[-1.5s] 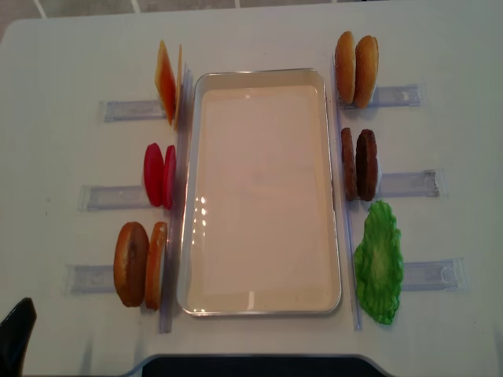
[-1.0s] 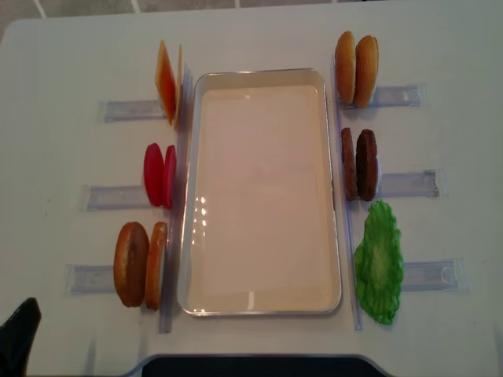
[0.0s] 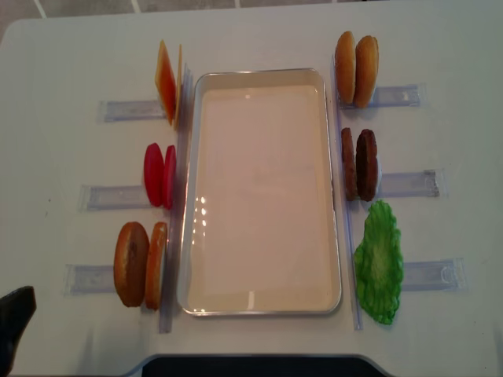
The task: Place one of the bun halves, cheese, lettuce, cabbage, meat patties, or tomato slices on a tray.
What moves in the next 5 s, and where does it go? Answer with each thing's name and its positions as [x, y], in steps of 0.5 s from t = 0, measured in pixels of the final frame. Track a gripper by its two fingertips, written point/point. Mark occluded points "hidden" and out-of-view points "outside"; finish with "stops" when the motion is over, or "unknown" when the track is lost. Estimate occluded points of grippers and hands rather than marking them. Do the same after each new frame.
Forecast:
bun half with white cut face: [156, 265] [156, 265] [156, 265] [156, 265] [156, 265] [156, 265] [156, 265] [156, 265] [155, 266] [151, 266] [148, 259]
black robot gripper: [32, 288]/[0, 292] [44, 256]/[2, 262] [56, 224]/[4, 231] [81, 212]/[25, 217] [125, 223]/[68, 224] [170, 253]/[113, 248] [186, 264]/[130, 256] [185, 270]/[138, 260] [176, 276]/[141, 265] [159, 273]/[140, 265] [154, 264]/[135, 254]

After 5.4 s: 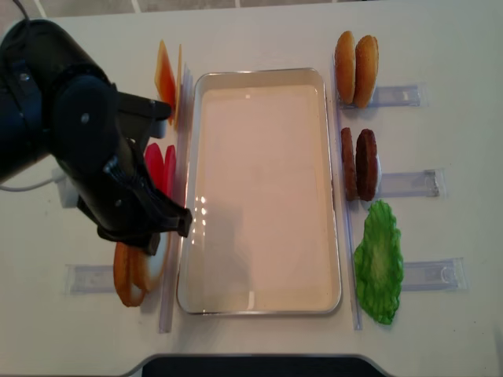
bun half with white cut face: [151, 251] [186, 211] [240, 213] [259, 222] [271, 225] [266, 226] [258, 230] stops
black robot gripper: [152, 254]/[133, 245] [186, 216]/[167, 212] [238, 217]/[221, 214] [257, 225]/[240, 222] [267, 228]/[251, 226] [263, 229]/[241, 230] [252, 236]/[219, 237] [224, 246]/[184, 237] [204, 245]/[162, 230] [178, 226]/[135, 211] [104, 170]/[57, 167]

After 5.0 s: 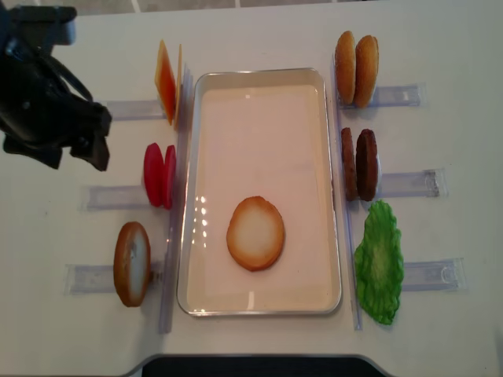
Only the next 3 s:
black robot gripper: [104, 170]/[57, 167] [75, 185]/[24, 184] [44, 251]/[0, 253] outside outside [24, 308]/[0, 311] [28, 303]/[0, 306]

